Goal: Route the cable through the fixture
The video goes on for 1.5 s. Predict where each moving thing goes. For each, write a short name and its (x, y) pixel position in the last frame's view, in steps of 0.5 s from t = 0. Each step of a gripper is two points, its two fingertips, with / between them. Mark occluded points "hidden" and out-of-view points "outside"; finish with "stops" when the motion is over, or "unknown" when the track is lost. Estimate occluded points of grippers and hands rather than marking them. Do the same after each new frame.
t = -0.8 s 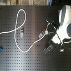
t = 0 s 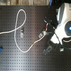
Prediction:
robot's right gripper: (55, 32)/(56, 31) (56, 31)/(56, 30) (56, 30)/(56, 30) (56, 30)/(56, 29)

